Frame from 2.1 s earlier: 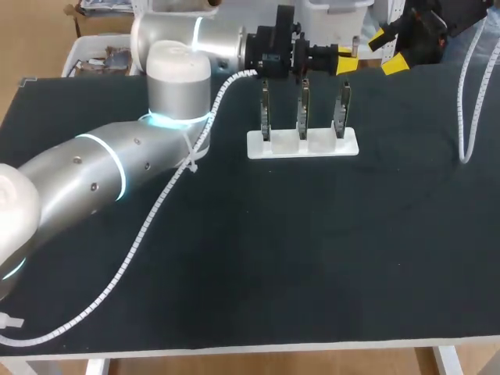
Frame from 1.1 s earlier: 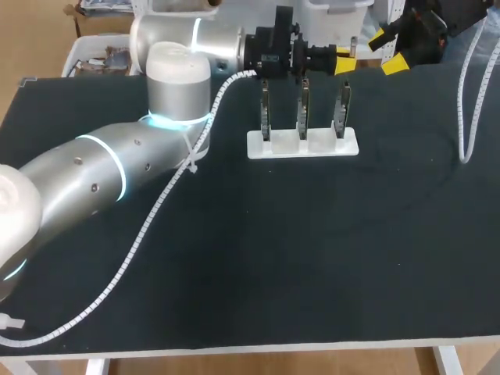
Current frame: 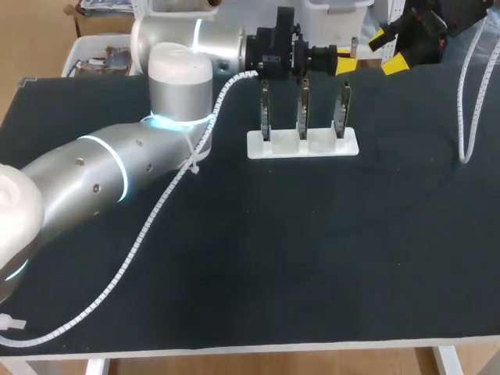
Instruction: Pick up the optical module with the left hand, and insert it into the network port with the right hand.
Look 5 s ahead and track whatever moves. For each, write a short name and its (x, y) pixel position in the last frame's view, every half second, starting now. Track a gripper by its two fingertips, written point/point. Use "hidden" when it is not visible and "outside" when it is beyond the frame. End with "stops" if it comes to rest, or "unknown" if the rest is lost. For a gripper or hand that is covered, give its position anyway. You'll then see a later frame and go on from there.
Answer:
left gripper: (356, 63)/(355, 57) (356, 63)/(355, 57) (356, 63)/(355, 57) (356, 63)/(355, 57) (356, 63)/(355, 57) (356, 63)/(355, 57) (356, 63)/(355, 57) (356, 63)/(355, 57) (356, 63)/(355, 57) (357, 70)/(355, 52) (355, 73)/(351, 44)
right gripper: (384, 70)/(371, 47) (384, 70)/(371, 47) (382, 61)/(369, 39) (374, 56)/(361, 33) (364, 56)/(352, 31) (360, 56)/(349, 31) (358, 55)/(348, 32) (355, 53)/(348, 35) (353, 47)/(351, 41) stops

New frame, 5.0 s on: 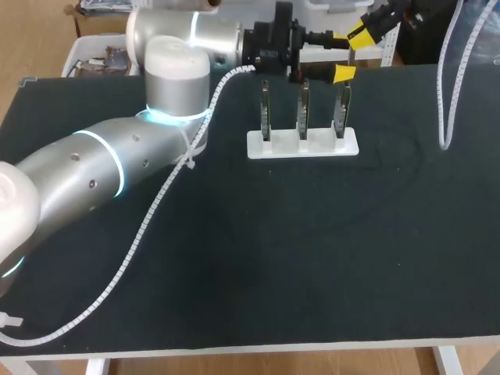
left gripper: (355, 73)/(351, 44) (344, 71)/(341, 44) (334, 70)/(330, 44) (329, 72)/(325, 46) (327, 77)/(323, 50) (325, 80)/(321, 52) (331, 82)/(327, 55) (337, 84)/(331, 56) stops

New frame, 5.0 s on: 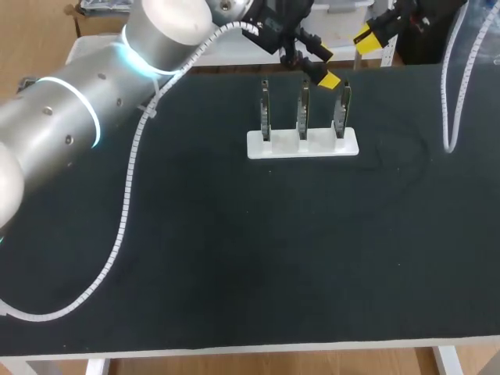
small silver optical module: (359, 56) (354, 60) (350, 63) (348, 66) stops
right gripper: (358, 50)/(355, 44) (354, 54)/(352, 47) (351, 57)/(348, 51) (349, 60)/(346, 54) stops

